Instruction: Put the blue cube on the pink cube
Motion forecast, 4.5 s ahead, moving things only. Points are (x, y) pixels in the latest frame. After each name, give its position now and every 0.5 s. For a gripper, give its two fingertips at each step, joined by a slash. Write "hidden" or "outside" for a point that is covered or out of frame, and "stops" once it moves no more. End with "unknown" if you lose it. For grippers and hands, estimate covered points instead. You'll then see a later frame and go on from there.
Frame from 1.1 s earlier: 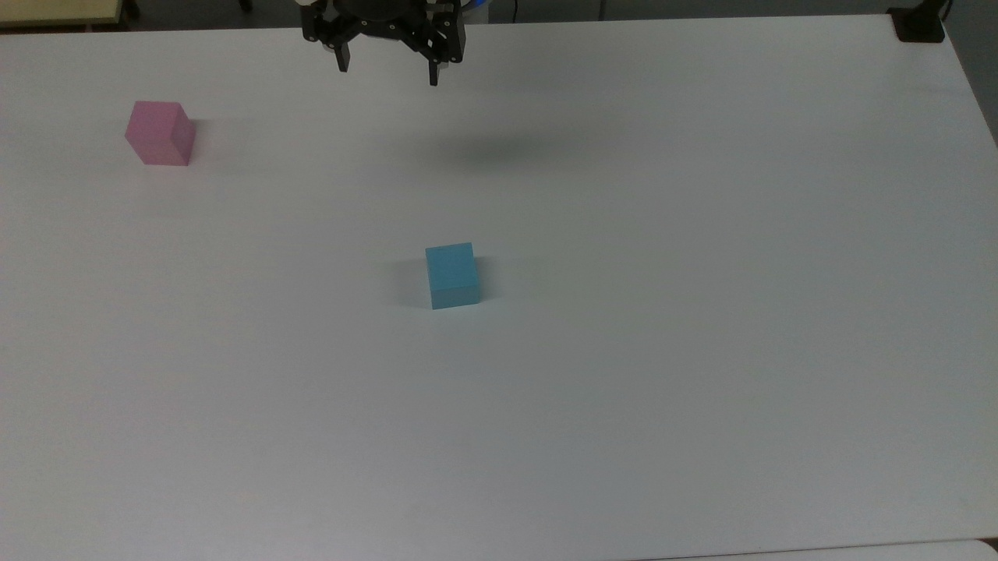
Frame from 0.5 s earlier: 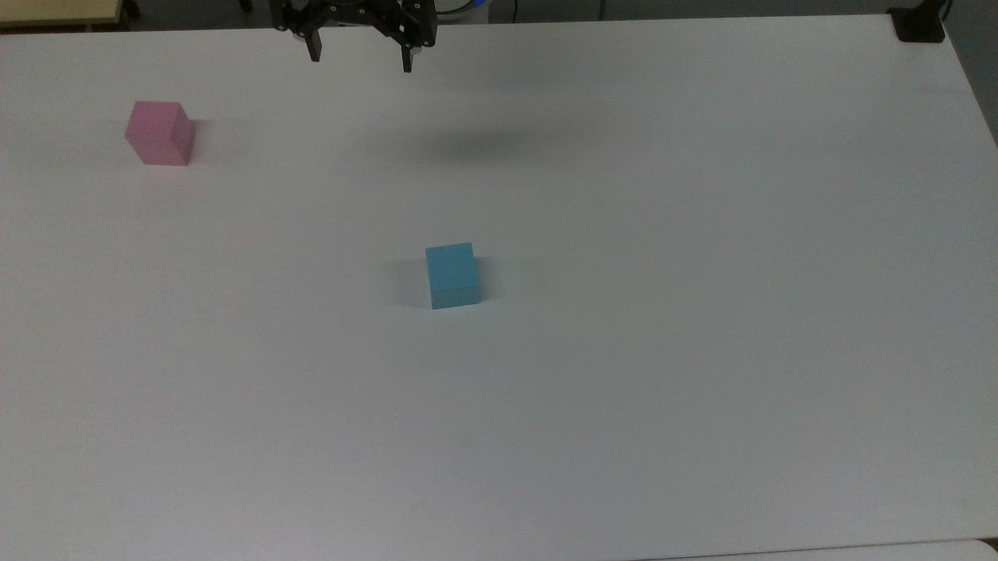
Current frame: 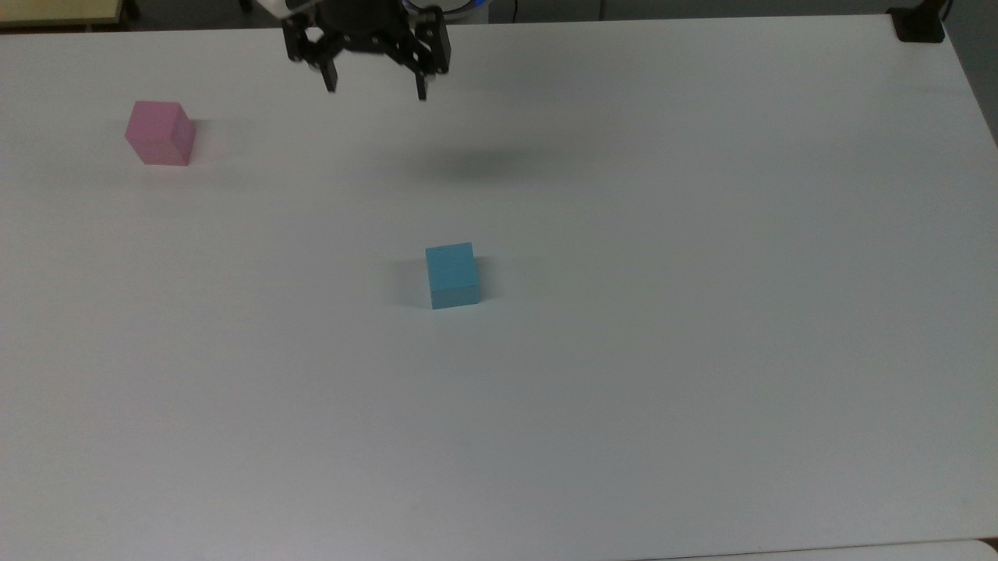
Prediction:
blue cube: (452, 276) (452, 276) (452, 276) (435, 264) (351, 207) (201, 115) (140, 108) stops
gripper: (334, 85)/(415, 92) (387, 213)/(462, 217) (419, 270)/(488, 270) (430, 285)/(476, 285) (321, 204)/(370, 207) (178, 117)/(225, 120) (117, 109)/(160, 115) (113, 105)/(154, 110) (115, 111)/(157, 117) (105, 95)/(173, 103)

